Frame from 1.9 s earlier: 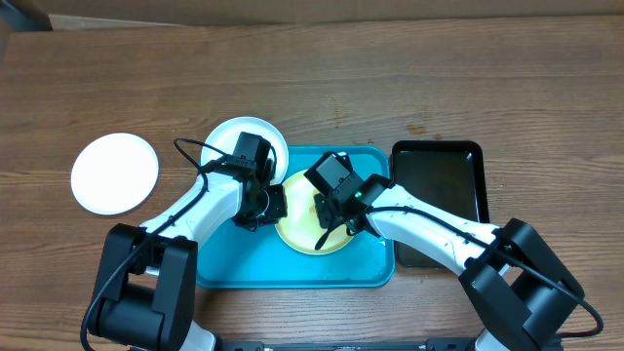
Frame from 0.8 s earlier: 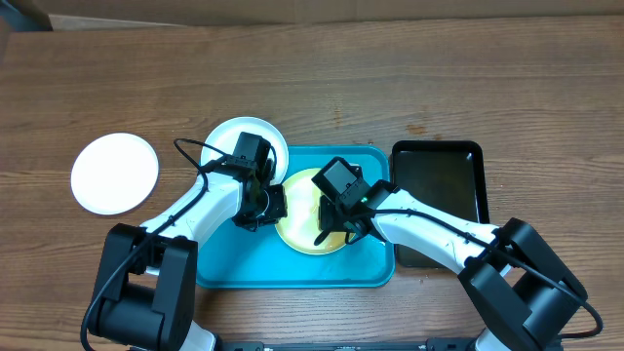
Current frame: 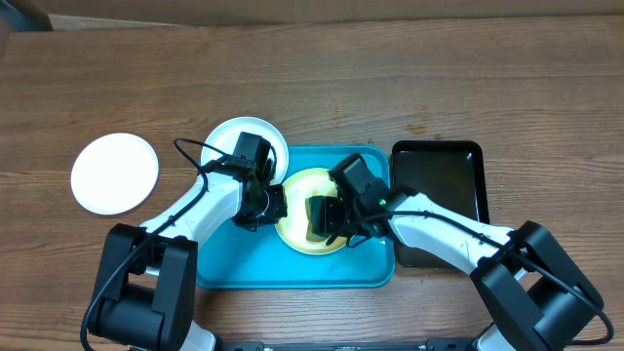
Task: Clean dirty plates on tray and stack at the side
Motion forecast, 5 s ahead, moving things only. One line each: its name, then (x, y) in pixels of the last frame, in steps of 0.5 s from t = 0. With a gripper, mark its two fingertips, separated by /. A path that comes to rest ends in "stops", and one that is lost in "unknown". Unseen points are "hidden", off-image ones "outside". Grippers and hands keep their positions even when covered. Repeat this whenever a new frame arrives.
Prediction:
green and yellow sponge: (319, 218) (312, 220) (330, 224) (353, 188) (387, 183) (414, 208) (433, 232) (430, 231) (432, 225) (434, 222) (435, 219)
robot's left gripper: (277, 218)/(277, 218) (277, 218)/(277, 218) (277, 218)/(277, 218) (277, 218)/(277, 218) (277, 218)/(278, 218) (277, 218)/(278, 218) (278, 218)/(278, 218) (278, 218)/(278, 218) (278, 218)/(278, 218) (272, 217)/(272, 217) (279, 201)/(279, 201)
robot's right gripper: (321, 225)/(321, 225) (314, 227)/(314, 227) (333, 235)/(333, 235) (359, 197)/(359, 197) (380, 179)/(380, 179) (434, 219)/(434, 219) (420, 223)/(462, 231) (412, 242)/(450, 251) (418, 230)/(448, 240) (429, 206)/(472, 225) (459, 174)/(502, 199)

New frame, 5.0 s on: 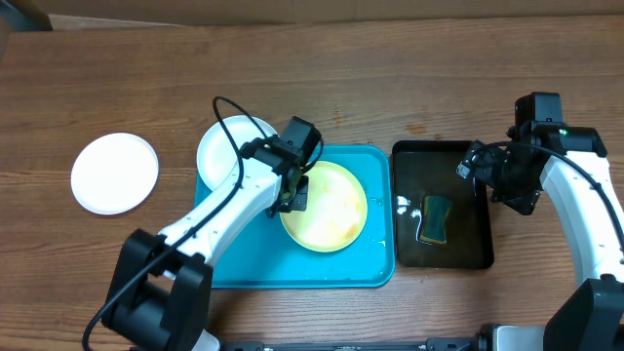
yellow plate: (324, 206) (338, 177) (353, 149) (379, 130) (405, 111) (427, 112) (439, 123) (439, 142) (358, 134) (241, 113) (125, 141)
robot's left gripper: (279, 201)/(279, 201) (284, 169)/(284, 169) (307, 143)/(307, 143) (344, 134)/(345, 134) (356, 101)/(356, 101) (382, 91)/(382, 91) (423, 105)/(423, 105) (427, 111)/(427, 111) (377, 115)/(377, 115) (206, 119)/(206, 119) (84, 180)/(84, 180)
robot's right gripper: (459, 174)/(502, 199) (460, 174)/(502, 199) (460, 174)/(502, 199) (486, 147)/(522, 179) (600, 171)/(617, 219) (610, 176)/outside stops

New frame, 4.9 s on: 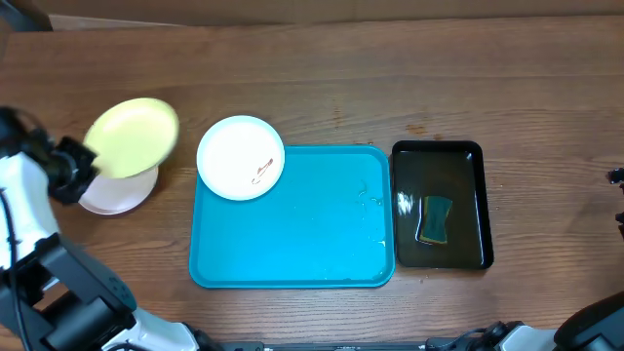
yellow plate: (131, 137) (100, 156) (113, 174) stops
white plate with sauce streak: (241, 158) (241, 158) (241, 158) (241, 158) (241, 158) (248, 159) (255, 160) (283, 182) (308, 201) (315, 205) (316, 205)
robot's left gripper: (98, 171)/(98, 171) (70, 189)/(70, 189) (72, 193)/(88, 153) (172, 135)/(201, 119) (183, 119)/(210, 116) (202, 138)/(212, 138) (209, 151)/(216, 150) (240, 180)/(240, 180) (268, 199)/(280, 199) (274, 196)/(289, 197) (272, 193)/(288, 194)

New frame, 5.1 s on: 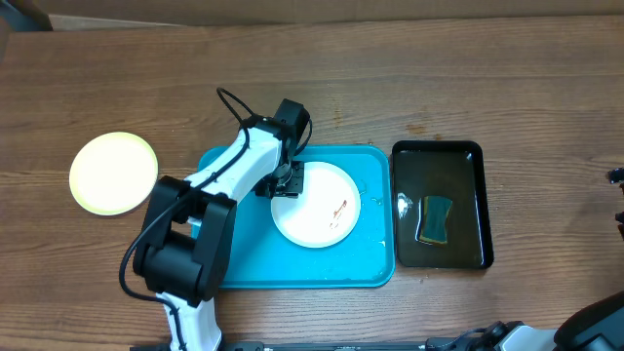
white plate with sauce streak: (316, 205) (316, 205) (316, 205) (316, 207) (300, 203) (304, 202) stops
robot's left gripper: (273, 193)/(289, 193) (259, 194)/(301, 198) (274, 194)/(287, 195) (273, 209)/(273, 209) (250, 203)/(262, 201) (259, 202)/(264, 201) (265, 205)/(271, 205) (264, 201)/(278, 199) stops
robot's right gripper: (609, 175)/(622, 224) (610, 175)/(622, 224) (609, 175)/(622, 224) (609, 175)/(622, 224) (609, 175)/(622, 224) (618, 168)/outside (588, 175)/(596, 224) (473, 184)/(510, 215) (413, 223)/(458, 237) (412, 230)/(444, 240) (418, 232)/(447, 242)

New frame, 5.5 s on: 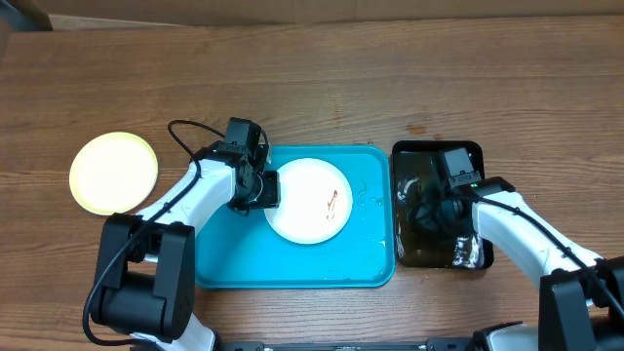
green and yellow sponge: (433, 216) (435, 214) (435, 205) (437, 205) (440, 203) (441, 210) (439, 212) (438, 214) (440, 213) (446, 220) (447, 217)
robot's left gripper: (262, 201)/(279, 199) (261, 201)/(278, 199) (256, 200)/(283, 197) (255, 200)/(283, 197) (255, 199)/(281, 196) (253, 197)/(281, 195) (257, 195)/(275, 194) (262, 196)/(270, 195) (261, 190)/(274, 189) (260, 202)/(272, 200) (264, 195)/(265, 195)
robot's right gripper: (429, 217)/(430, 218) (429, 216)/(437, 219) (412, 195)/(456, 204) (420, 178)/(444, 183) (424, 186)/(436, 188) (419, 195)/(457, 200) (433, 210)/(442, 211) (435, 214)/(437, 214) (441, 217)/(442, 217) (446, 221)/(447, 221) (447, 219)/(448, 220)

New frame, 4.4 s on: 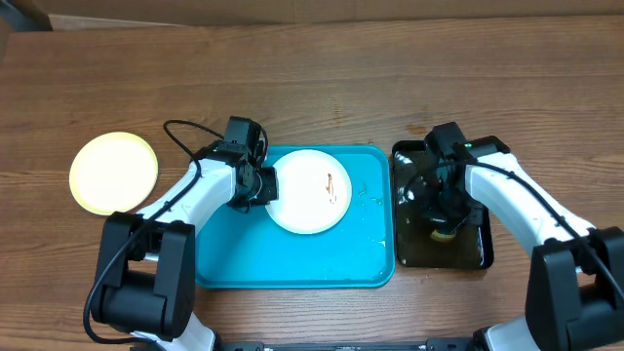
green and yellow sponge: (446, 220) (446, 218) (447, 215) (448, 218) (449, 215) (386, 170) (320, 172) (329, 187) (329, 194) (328, 195) (316, 192)
robot's right gripper: (445, 224)/(445, 224) (447, 219)/(448, 219) (451, 221)/(451, 221) (448, 221)/(448, 221) (449, 219)/(450, 219) (378, 173)/(379, 173) (323, 164)/(323, 164) (337, 185)/(337, 185) (317, 185)/(349, 182) (338, 194)/(338, 194) (327, 191)/(327, 191)

